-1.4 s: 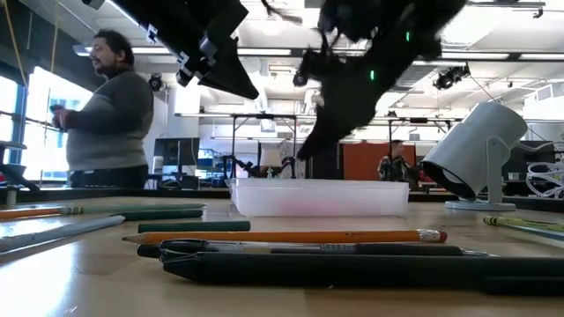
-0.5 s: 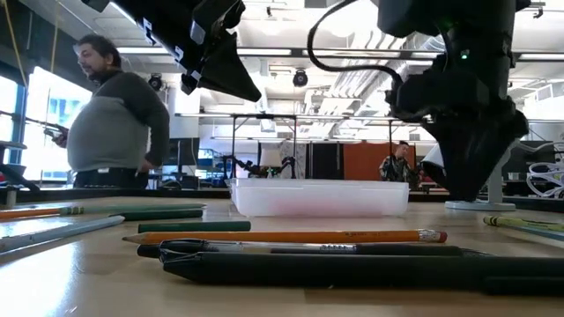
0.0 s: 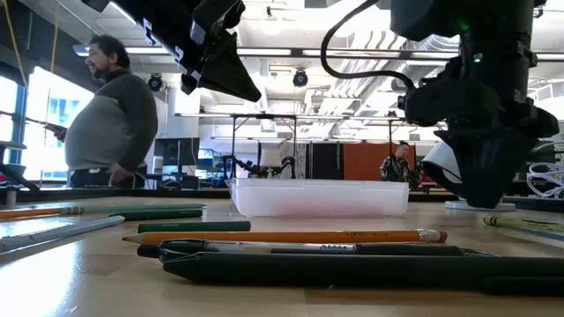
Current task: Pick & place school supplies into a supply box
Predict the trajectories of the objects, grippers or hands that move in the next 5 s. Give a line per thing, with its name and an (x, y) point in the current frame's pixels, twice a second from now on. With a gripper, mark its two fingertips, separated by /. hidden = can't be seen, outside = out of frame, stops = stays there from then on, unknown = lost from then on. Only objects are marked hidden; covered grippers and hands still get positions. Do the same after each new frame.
yellow crayon: (530, 225) (500, 218) (469, 211) (368, 161) (330, 177) hidden hidden hidden hidden hidden hidden
robot's right gripper: (473, 208)/(483, 208) (486, 227)/(495, 224) (473, 233)/(474, 232) (326, 150)/(327, 150) (310, 170)/(310, 170) (300, 175)/(303, 174) (338, 96)/(331, 106) outside (492, 124)/(460, 127) (354, 184)/(342, 182) (363, 260)/(350, 252)

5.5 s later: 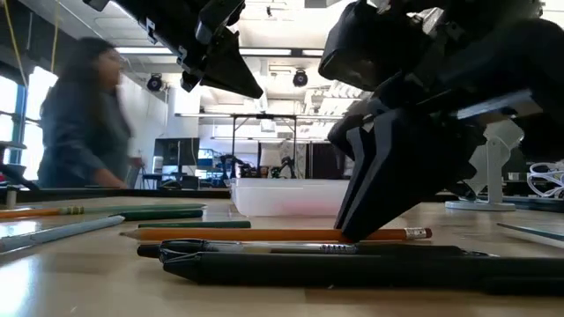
orange pencil with eraser: (277, 234) (310, 137) hidden hidden hidden hidden hidden hidden hidden hidden hidden
clear gel pen with black grip: (316, 252) (316, 252) (316, 252) (316, 252) (316, 252) (306, 250) (285, 253) (261, 247) (257, 186) hidden hidden
matte black pen: (375, 271) (375, 271) (375, 271) (375, 271) (375, 271) (365, 271) (362, 282) stops
blunt green crayon: (194, 228) (194, 228) (194, 228) (194, 228) (194, 228) (194, 228) (194, 228) (194, 228) (196, 225) (208, 218) (213, 215)
robot's right gripper: (353, 256)/(350, 254) (347, 138)/(346, 138) (347, 184)/(347, 183) (331, 165)/(328, 166) (421, 62)/(376, 92) (456, 246)/(387, 234) (399, 267)/(354, 247) (380, 271)/(358, 260) (320, 189)/(318, 188) (361, 156)/(360, 155) (360, 177)/(358, 174)

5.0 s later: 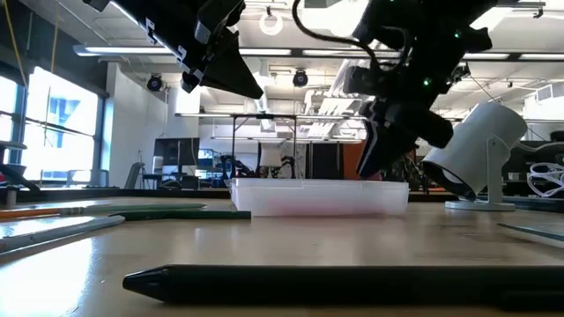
matte black pen: (361, 285) (361, 285) (361, 285) (361, 285) (303, 277) (252, 250) (270, 210) (302, 173) hidden hidden hidden
robot's right gripper: (360, 177)/(358, 174) (373, 49)/(354, 64) outside/(537, 195) outside/(466, 257) outside/(407, 292) (366, 283)/(360, 279) (348, 204)/(347, 203) (346, 137)/(346, 137) (345, 178)/(343, 174) (366, 141)/(349, 141) (559, 107)/(487, 118)

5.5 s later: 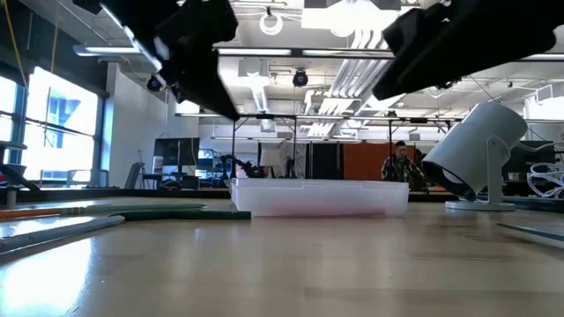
robot's left gripper: (240, 119)/(240, 118) (201, 154)/(202, 154) (194, 170)/(195, 170) (182, 183)/(182, 184) (157, 185)/(163, 185) (143, 132)/(151, 130) (147, 153)/(153, 149) (154, 185)/(161, 183) (151, 211)/(158, 213) (162, 209)/(169, 210) (183, 224)/(193, 224)
robot's right gripper: (401, 86)/(380, 92) (369, 88)/(354, 95) (370, 88)/(355, 95) (374, 87)/(357, 95) (377, 87)/(359, 95) (386, 88)/(365, 96) (385, 88)/(364, 96) (382, 87)/(362, 95) (375, 88)/(358, 95) stops

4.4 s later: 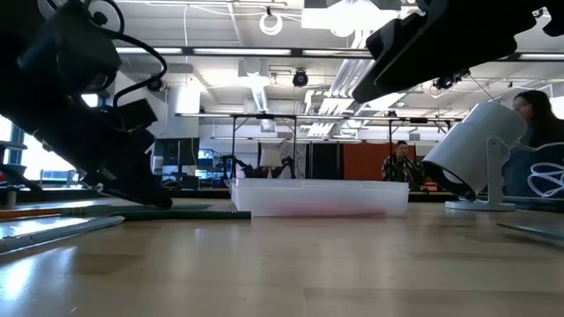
green pencil: (137, 209) (138, 209) (151, 199) (158, 194) (150, 205) (144, 203) stops
translucent plastic supply box: (320, 197) (320, 197) (320, 197) (320, 197) (320, 197) (320, 197) (320, 197) (320, 197) (326, 197) (332, 197) (332, 197)
robot's left gripper: (162, 208)/(170, 208) (178, 223)/(189, 223) (192, 224)/(194, 224) (241, 150)/(241, 150) (263, 131)/(267, 132) (186, 169)/(194, 175) (152, 214)/(154, 217) (174, 202)/(183, 205) (166, 198)/(177, 201) (145, 191)/(157, 197) (155, 187)/(167, 192)
robot's right gripper: (375, 88)/(357, 95) (375, 88)/(357, 95) (374, 88)/(357, 95) (375, 88)/(357, 95) (374, 85)/(357, 94) (373, 85)/(357, 94) (331, 82)/(327, 89) (237, 168)/(238, 167) (194, 210)/(198, 206) (207, 226)/(210, 222) (198, 220)/(199, 219)

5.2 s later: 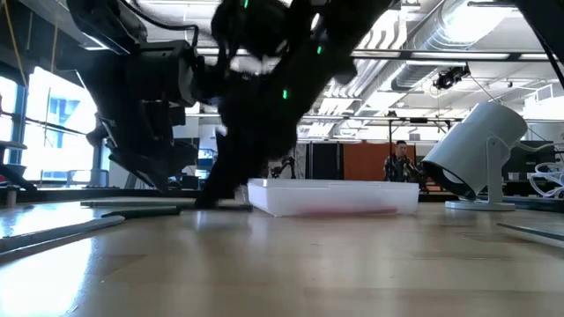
blunt green crayon: (216, 208) (286, 167) hidden hidden hidden hidden hidden hidden hidden hidden hidden
robot's left gripper: (155, 187)/(167, 192) (155, 187)/(167, 193) (161, 188)/(173, 192) (161, 188)/(173, 192) (161, 188)/(173, 192) (164, 181)/(173, 188) (122, 104)/(126, 112) (109, 141)/(114, 146) (142, 171)/(147, 171) (146, 195)/(151, 195) (137, 205)/(142, 204)
robot's right gripper: (197, 206)/(197, 206) (280, 143)/(280, 143) (313, 204)/(313, 203) (271, 166)/(273, 162) (187, 94)/(191, 99) (189, 120)/(192, 123) (200, 132)/(203, 134) (199, 129)/(202, 133) (198, 127)/(200, 131) stops

